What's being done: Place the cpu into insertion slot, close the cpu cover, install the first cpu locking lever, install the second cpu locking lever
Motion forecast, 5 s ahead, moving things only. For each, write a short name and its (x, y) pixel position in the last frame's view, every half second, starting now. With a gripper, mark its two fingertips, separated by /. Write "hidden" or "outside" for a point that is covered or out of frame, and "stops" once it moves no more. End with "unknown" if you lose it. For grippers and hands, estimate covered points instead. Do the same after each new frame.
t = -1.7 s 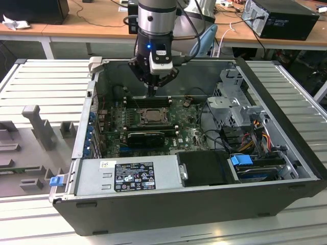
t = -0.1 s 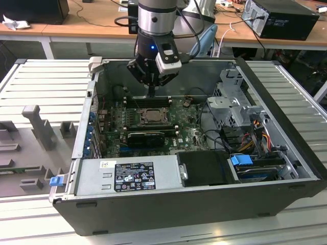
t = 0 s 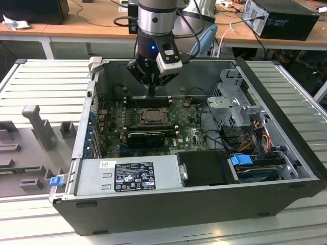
gripper: (152, 97)/(151, 97) (151, 97)/(151, 97) (151, 97)/(151, 97) (151, 97)/(151, 97) (149, 96)/(149, 96) (144, 96)/(144, 96) (143, 98)/(143, 98) (137, 101)/(137, 101) (128, 101)/(128, 101) (126, 100)/(125, 100) (126, 99)/(125, 99)

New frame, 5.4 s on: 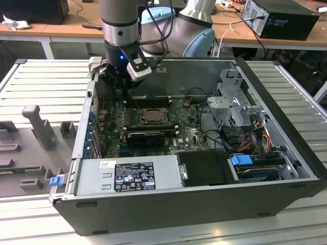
metal CPU locking lever: (135, 102) (135, 102) (135, 102) (135, 102) (136, 101) (138, 101) (142, 101) (149, 104) stops
gripper: (126, 99)/(125, 99) (126, 98)/(125, 98) (126, 98)/(125, 98) (126, 98)/(126, 98) (128, 98)/(128, 98) (133, 98)/(133, 98) (137, 97)/(137, 97) (141, 97)/(141, 97) (146, 97)/(146, 97) (152, 97)/(152, 97) (155, 97)/(155, 97)

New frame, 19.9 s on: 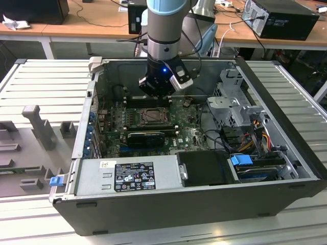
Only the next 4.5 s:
gripper: (159, 105)/(159, 105) (160, 105)/(159, 105) (160, 104)/(160, 104) (160, 104)/(160, 104) (160, 106)/(160, 106) (161, 110)/(161, 110) (161, 114)/(160, 114) stops

